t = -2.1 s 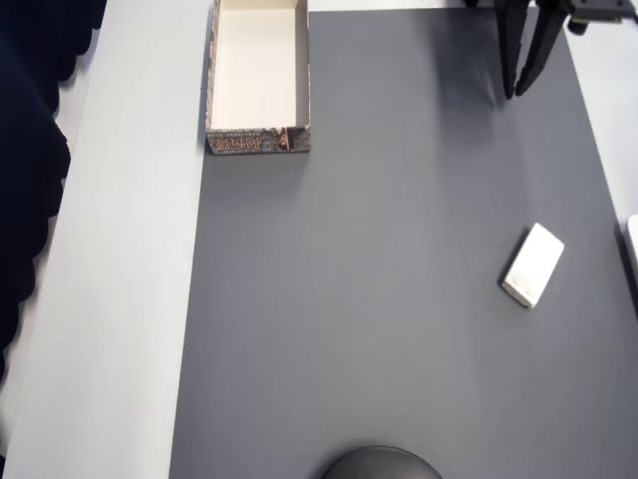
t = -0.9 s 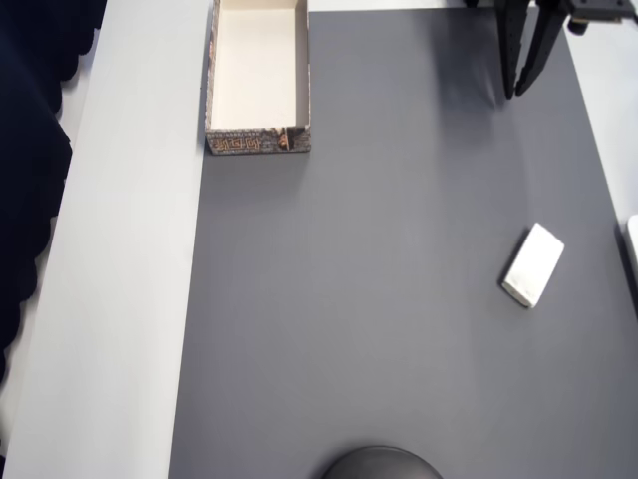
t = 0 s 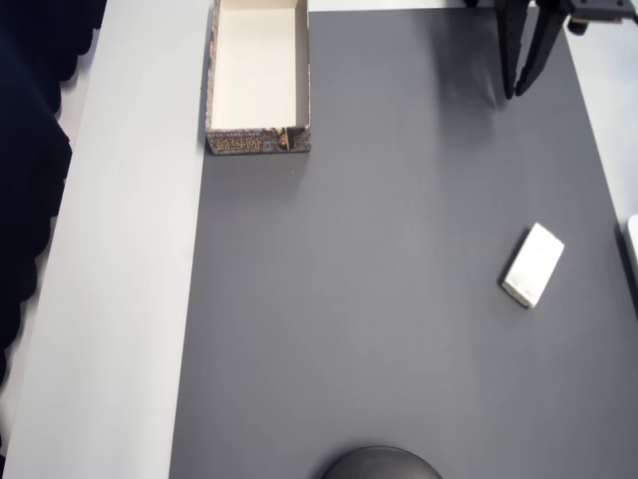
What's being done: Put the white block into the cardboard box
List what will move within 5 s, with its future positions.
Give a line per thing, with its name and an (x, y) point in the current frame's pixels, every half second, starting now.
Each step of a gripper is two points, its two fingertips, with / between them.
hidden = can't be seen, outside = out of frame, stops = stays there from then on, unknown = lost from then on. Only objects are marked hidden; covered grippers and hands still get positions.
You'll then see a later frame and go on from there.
black gripper: (509, 98)/(518, 95) (511, 98)/(520, 95) (512, 98)/(521, 95) (516, 96)/(525, 93) (517, 90)/(526, 87) (528, 99)/(538, 96) (532, 122)/(543, 119) (533, 160)/(544, 157) (540, 198)/(551, 195) (552, 233)/(564, 230) (554, 228)/(573, 230)

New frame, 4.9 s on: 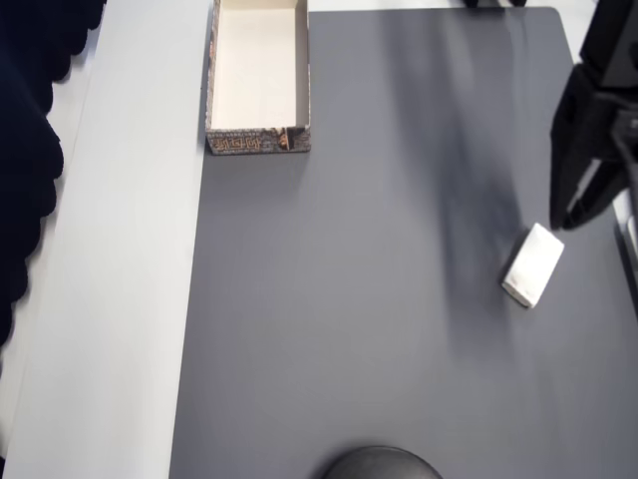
black gripper: (555, 230)/(568, 229) (548, 224)/(592, 235) (543, 213)/(588, 241) (534, 214)/(579, 247) (530, 220)/(576, 252) (526, 228)/(575, 257) (522, 235)/(573, 262) (517, 242)/(571, 266) (512, 249)/(567, 275) (509, 254)/(564, 279) (507, 256)/(561, 281)

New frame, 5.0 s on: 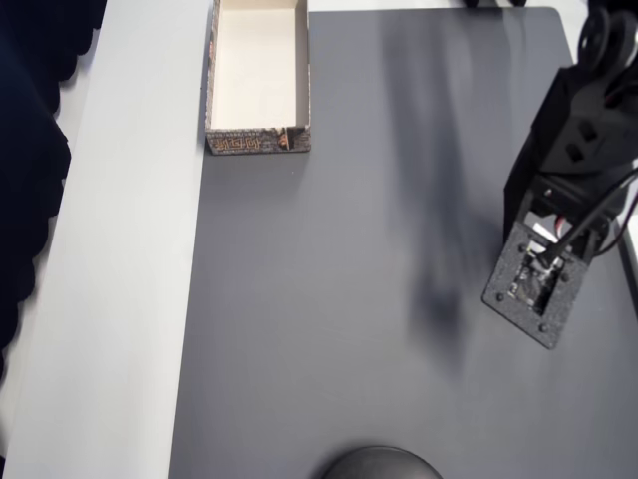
white block: (532, 265) (532, 265) (532, 265) (533, 264) (534, 262) (528, 238) (503, 179) (469, 112) (401, 62) (328, 19) (291, 12)
black gripper: (507, 256)/(561, 281) (510, 258)/(557, 278) (513, 258)/(550, 275) (516, 258)/(549, 273) (518, 256)/(550, 272) (511, 233)/(543, 250) (486, 175)/(518, 194) (450, 110)/(481, 131) (386, 50)/(413, 83) (316, 10)/(335, 37) (282, 3)/(296, 31)

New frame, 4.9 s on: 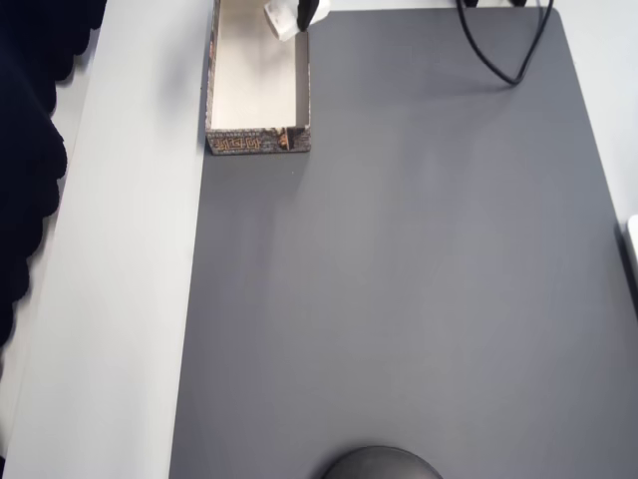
white block: (296, 12) (268, 12) (267, 7) (265, 5) (269, 10) (254, 22) (258, 50) (258, 72) (257, 75) (259, 77) (262, 79)
black gripper: (287, 3)/(302, 31) (260, 3)/(273, 32) (256, 0)/(274, 24) (251, 2)/(279, 16) (251, 11)/(285, 12) (238, 22)/(271, 25) (242, 49)/(275, 51) (242, 70)/(275, 72) (241, 73)/(274, 75) (241, 75)/(278, 79) (238, 76)/(283, 84)

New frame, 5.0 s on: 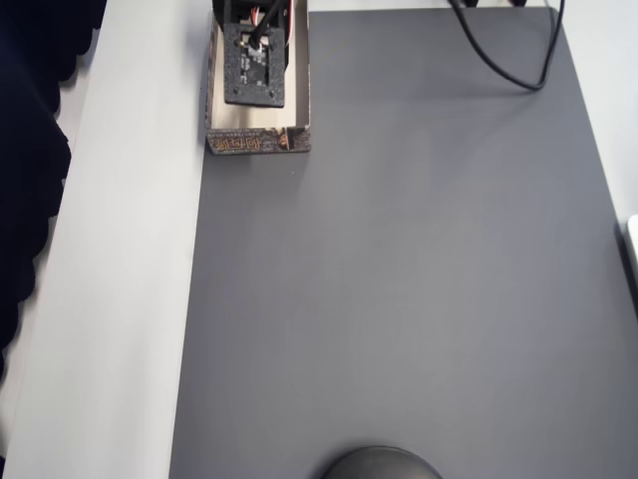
black gripper: (238, 76)/(283, 84) (233, 73)/(288, 86) (229, 54)/(286, 69) (257, 32)/(305, 51) (329, 39)/(351, 45) (435, 79)/(449, 78) (509, 103)/(520, 101) (531, 97)/(541, 94) (532, 92)/(542, 88) (522, 98)/(532, 95) (514, 100)/(523, 97)

